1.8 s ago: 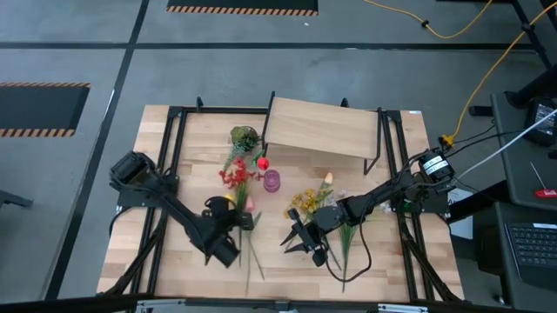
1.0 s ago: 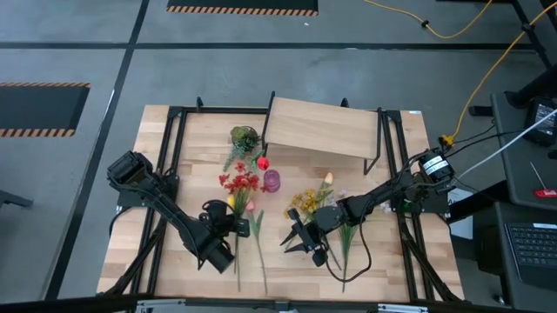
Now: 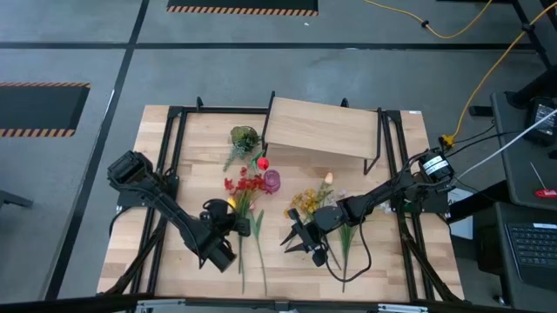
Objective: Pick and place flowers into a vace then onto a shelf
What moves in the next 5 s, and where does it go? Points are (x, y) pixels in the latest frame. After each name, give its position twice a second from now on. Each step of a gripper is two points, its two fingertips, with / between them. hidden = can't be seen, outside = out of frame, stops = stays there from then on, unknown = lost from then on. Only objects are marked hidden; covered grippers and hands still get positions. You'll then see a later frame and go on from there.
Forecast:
red flower bunch: (244, 202) (244, 202) (244, 202) (244, 202) (244, 201) (244, 200) (245, 198) (247, 197) (245, 196) (237, 183) (232, 170)
robot's left gripper: (238, 212)/(240, 213) (237, 213)/(243, 214) (237, 213)/(244, 214) (238, 216)/(245, 217) (239, 215)/(245, 217) (241, 215)/(242, 215) (239, 214)/(240, 214) (238, 217)/(239, 218) (239, 215)/(239, 216) (222, 189)/(222, 189) (215, 182)/(215, 183)
robot's right gripper: (285, 253)/(281, 246) (285, 253)/(281, 246) (285, 253)/(282, 246) (285, 253)/(282, 246) (285, 253)/(282, 246) (285, 253)/(282, 246) (285, 253)/(282, 246) (285, 253)/(282, 246) (293, 259)/(289, 253) (292, 245)/(288, 238) (286, 230)/(283, 223)

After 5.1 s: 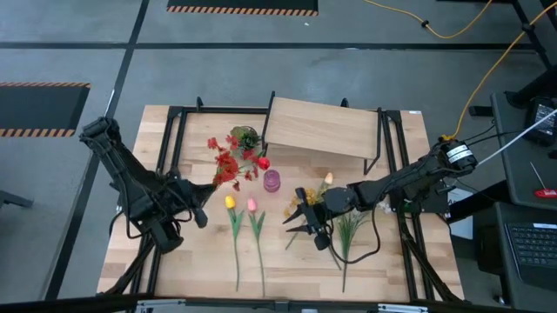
red flower bunch: (231, 167) (246, 179) (234, 167) (223, 150) (229, 138) (240, 135) (253, 138) (257, 139) (258, 141) stops
robot's left gripper: (216, 185)/(216, 185) (232, 193)/(232, 194) (229, 177)/(229, 177) (229, 155)/(229, 156) (238, 141)/(238, 141) (244, 140)/(244, 140) (252, 144)/(252, 145) (255, 146)/(255, 147) (255, 147)/(256, 153) (253, 146)/(254, 154) (241, 148)/(242, 156)
robot's right gripper: (286, 231)/(283, 224) (285, 232)/(283, 224) (285, 231)/(282, 224) (281, 223)/(279, 216) (277, 209)/(276, 202) stops

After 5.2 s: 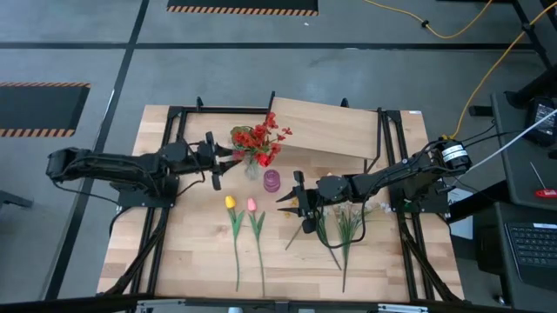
pink tulip: (257, 234) (257, 234) (257, 234) (257, 234) (257, 234) (256, 234) (255, 232) (259, 217) (255, 203) (251, 189) (244, 184)
robot's left gripper: (240, 153)/(242, 160) (245, 178)/(247, 186) (255, 208)/(258, 215) (255, 235)/(260, 240) (254, 235)/(261, 239) (253, 233)/(260, 236) (255, 234)/(256, 235) (255, 213)/(255, 213) (237, 172)/(238, 172) (241, 183)/(241, 183) (251, 188)/(251, 188)
robot's right gripper: (278, 209)/(277, 202) (279, 211)/(278, 204) (284, 222)/(283, 215) (295, 249)/(292, 242) (301, 259)/(297, 253) (301, 259)/(297, 253) (301, 259)/(297, 253) (302, 256)/(298, 249) (295, 242)/(291, 235) (291, 238)/(287, 231) (289, 235)/(286, 228)

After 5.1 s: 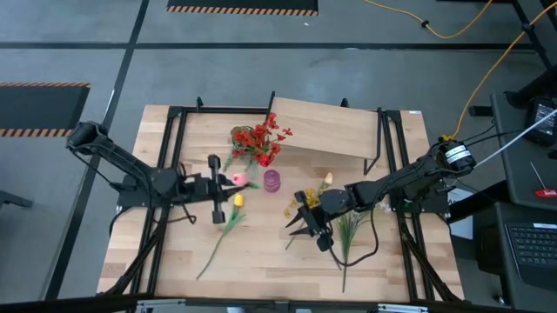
pink tulip: (243, 183) (231, 158) (238, 146) (243, 146) (249, 145) (255, 145) (254, 149) (251, 155) stops
robot's left gripper: (248, 185)/(248, 185) (241, 158)/(241, 158) (245, 149)/(245, 149) (247, 145)/(247, 145) (254, 146)/(254, 146) (257, 150)/(258, 150) (256, 151)/(257, 156) (250, 154)/(252, 163) (246, 157)/(248, 166) (239, 172)/(239, 179) (238, 207)/(238, 207)
robot's right gripper: (290, 235)/(286, 228) (285, 223)/(282, 216) (284, 219)/(281, 212) (284, 219)/(281, 212) (283, 218)/(281, 211) (284, 218)/(281, 211) (284, 218)/(282, 211) (284, 218)/(282, 211) (284, 218)/(281, 211) (281, 215)/(279, 208) (287, 213)/(287, 213)

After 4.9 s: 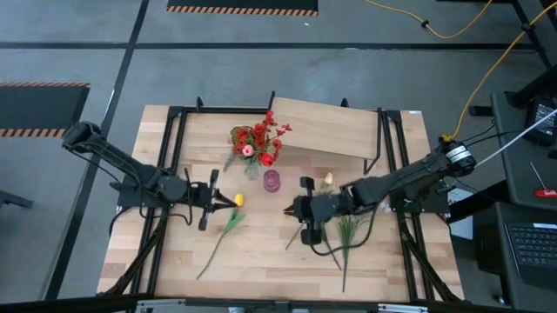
white flower bunch: (350, 227) (350, 227) (350, 227) (350, 227) (350, 227) (350, 227) (346, 225) (346, 220) (349, 212) (331, 219) (308, 227)
robot's left gripper: (238, 205)/(237, 206) (237, 215)/(237, 215) (234, 218)/(234, 218) stops
robot's right gripper: (284, 213)/(284, 211) (303, 231)/(303, 231) (332, 246)/(332, 246) (345, 257)/(345, 257) (347, 254)/(356, 252) (340, 258)/(350, 256) (347, 253)/(351, 252) (356, 245)/(357, 245) (358, 246)/(358, 246) (347, 251)/(347, 251) (317, 263)/(317, 263)

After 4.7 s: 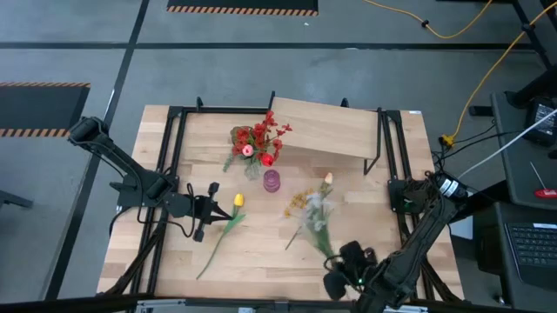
white flower bunch: (319, 226) (300, 228) (278, 229) (266, 225) (258, 221) (252, 218) (249, 218) (250, 218) (248, 216) (248, 214) (246, 210)
robot's left gripper: (232, 219)/(232, 219) (232, 223)/(232, 223) (233, 223)/(233, 223) (234, 223)/(233, 224) (236, 219)/(234, 223) (245, 222)/(243, 230) (250, 223)/(248, 231) (255, 222)/(252, 230) (255, 222)/(252, 231) (258, 220)/(254, 231) (262, 215)/(259, 226)
robot's right gripper: (333, 265)/(333, 265) (313, 257)/(313, 257) (291, 253)/(291, 253) (281, 239)/(281, 239) (274, 244)/(274, 243) (268, 233)/(268, 233) (268, 234)/(268, 233) (268, 233)/(268, 233) (267, 231)/(267, 231) (264, 229)/(264, 228) (259, 224)/(259, 224)

